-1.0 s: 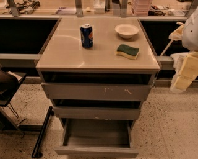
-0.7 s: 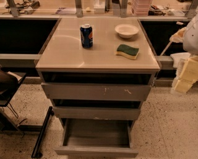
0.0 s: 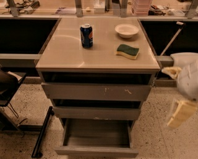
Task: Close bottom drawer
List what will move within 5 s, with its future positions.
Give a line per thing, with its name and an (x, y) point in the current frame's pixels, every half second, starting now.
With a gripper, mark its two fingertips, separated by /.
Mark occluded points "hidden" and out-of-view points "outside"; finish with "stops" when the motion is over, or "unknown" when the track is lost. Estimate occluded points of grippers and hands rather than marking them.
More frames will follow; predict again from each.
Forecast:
robot gripper with yellow fingers: (162, 70)/(167, 127) (162, 105)/(164, 153) (160, 120)/(161, 158) (156, 125)/(157, 158) (150, 132)/(151, 158) (145, 137)/(145, 158) (140, 147)/(140, 158) (135, 157)/(135, 158) outside outside outside

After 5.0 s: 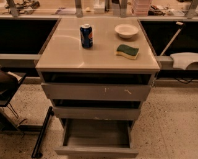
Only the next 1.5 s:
gray wooden drawer: (97, 138) (97, 138) (97, 135) (97, 131)
robot gripper with yellow fingers: outside (124, 156)/(124, 158) (123, 150)/(123, 158) (123, 145)/(123, 158)

